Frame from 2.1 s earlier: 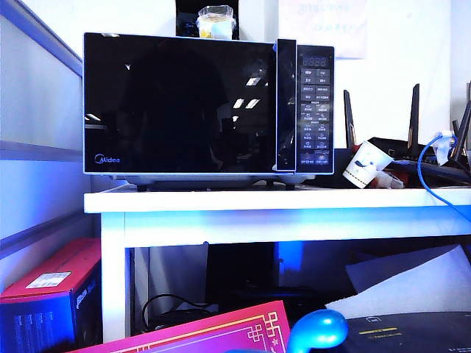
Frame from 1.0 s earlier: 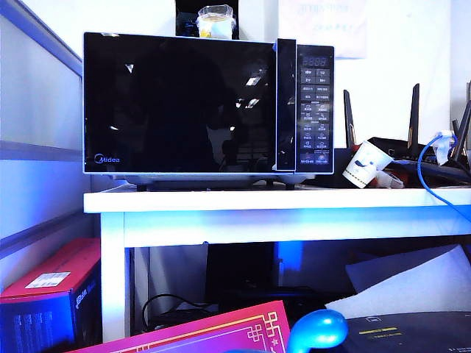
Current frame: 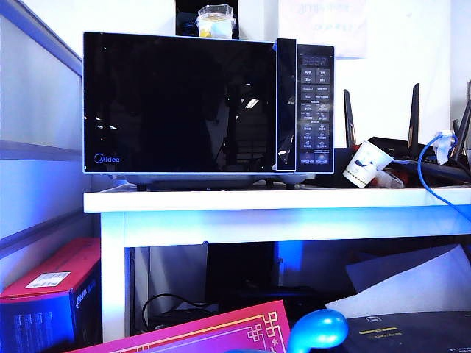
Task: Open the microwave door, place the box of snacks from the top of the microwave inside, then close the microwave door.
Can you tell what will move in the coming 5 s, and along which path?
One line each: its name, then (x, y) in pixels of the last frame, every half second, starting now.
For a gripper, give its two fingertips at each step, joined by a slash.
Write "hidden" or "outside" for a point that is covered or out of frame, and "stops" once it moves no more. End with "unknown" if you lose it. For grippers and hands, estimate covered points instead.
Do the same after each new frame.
robot's right gripper: outside (272, 38)/(317, 46) (260, 68)/(299, 73) (275, 76)/(311, 79) (275, 89)/(294, 90) (275, 86)/(294, 88) (280, 83)/(300, 83) (278, 75)/(305, 75) (264, 67)/(306, 69) (266, 82)/(306, 84) (271, 83)/(308, 84)

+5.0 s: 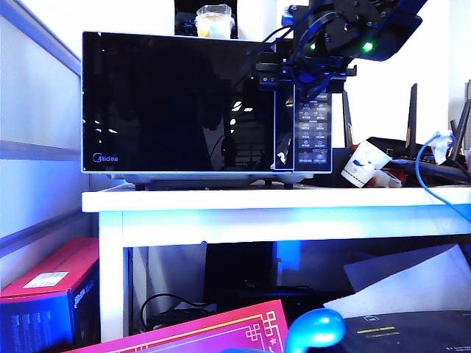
black microwave door: (191, 105) (192, 105) (192, 104) (191, 103) (191, 103) (191, 103) (191, 103) (191, 102) (190, 99) (189, 97) (186, 94)
robot's right gripper: (271, 82)/(309, 84) (275, 82)/(292, 83) (279, 80)/(296, 81) (269, 51)/(310, 54) (304, 6)/(345, 10) (332, 15)/(353, 27) (303, 62)/(319, 71) (293, 61)/(310, 70) (286, 41)/(298, 56) (291, 17)/(296, 40) outside/(291, 30)

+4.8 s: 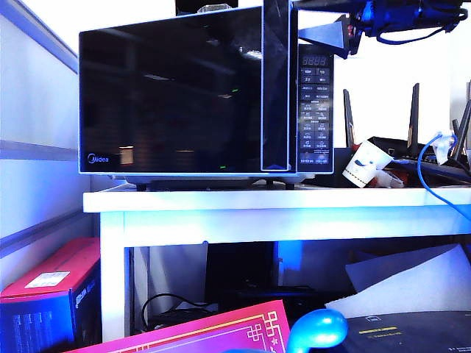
black microwave door: (188, 95) (185, 92) (177, 90) (162, 88) (150, 88) (92, 88) (47, 89) (39, 90) stops
robot's right gripper: (292, 5)/(293, 34) outside/(290, 27) outside/(266, 15) outside outside outside outside outside outside outside outside

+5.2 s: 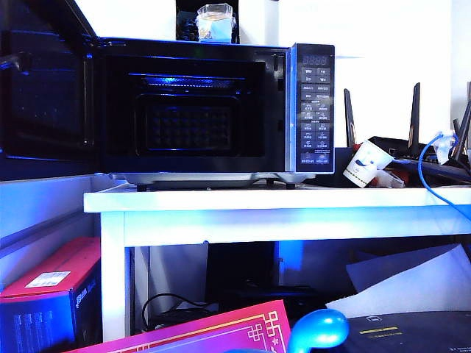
robot's right gripper: outside outside/(239, 4) (192, 1)/(234, 7) outside/(241, 1) (201, 7)/(243, 9) (201, 18)/(242, 19) (205, 27)/(245, 29) (215, 36)/(238, 37) (204, 39)/(242, 37) (203, 28)/(242, 27) outside

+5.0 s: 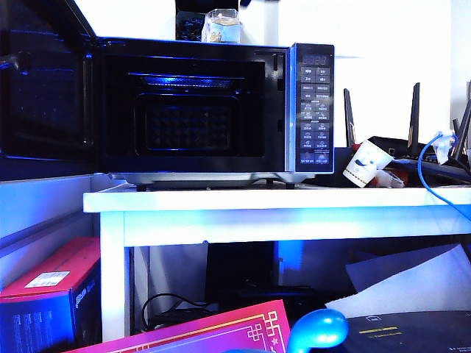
black microwave door: (40, 90) (40, 90) (40, 90) (46, 89) (53, 88) stops
clear plastic snack box: (222, 26) (222, 26) (222, 26) (223, 26) (229, 25) (241, 24) (247, 24) (248, 25) (248, 26) (248, 26) (244, 26)
robot's left gripper: outside outside outside (195, 22)/(195, 22) (216, 32)/(216, 32) (235, 24)/(235, 24) (236, 24)/(236, 24) (230, 17)/(230, 17) outside outside outside
robot's right gripper: outside outside (257, 4)/(295, 5) (254, 32)/(288, 35) (247, 29)/(279, 34) (258, 39)/(291, 39) (265, 25)/(300, 23) (280, 9)/(317, 6) outside outside outside/(257, 8)

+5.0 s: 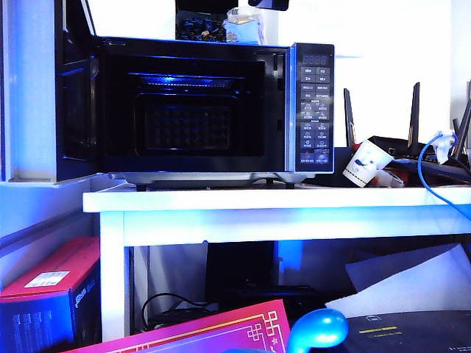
clear plastic snack box: (244, 26) (244, 26) (245, 26) (245, 26) (246, 26) (254, 26) (262, 26) (271, 27) stops
robot's right gripper: outside/(256, 7) (227, 19)/(267, 21) (224, 6)/(265, 7) (228, 4)/(269, 6) (230, 15)/(271, 14) (237, 27)/(277, 25) (248, 31)/(287, 28) (252, 34)/(290, 32) (250, 40)/(287, 38) (253, 38)/(282, 36) (254, 36)/(277, 37)

